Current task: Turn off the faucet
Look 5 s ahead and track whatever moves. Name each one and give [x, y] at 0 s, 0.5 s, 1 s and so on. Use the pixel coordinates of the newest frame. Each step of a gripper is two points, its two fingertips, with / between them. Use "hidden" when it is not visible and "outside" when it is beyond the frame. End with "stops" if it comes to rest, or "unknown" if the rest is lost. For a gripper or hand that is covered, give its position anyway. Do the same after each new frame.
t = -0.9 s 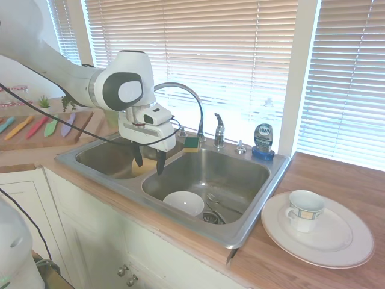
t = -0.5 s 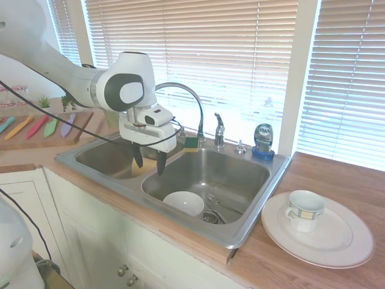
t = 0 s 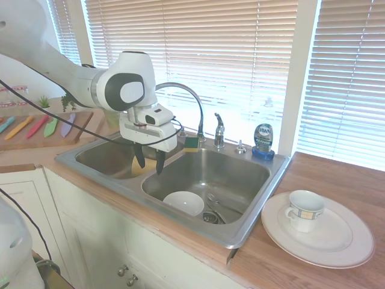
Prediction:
gripper: [161, 171]/[144, 165] [158, 170]/[149, 166] [174, 149]/[172, 148] [198, 125]/[198, 125] [211, 108]/[211, 108] [219, 113]/[219, 113] [219, 115]/[219, 115] [213, 121]/[213, 121] [205, 126]/[205, 126] [188, 152]/[188, 152] [163, 164]/[163, 164]

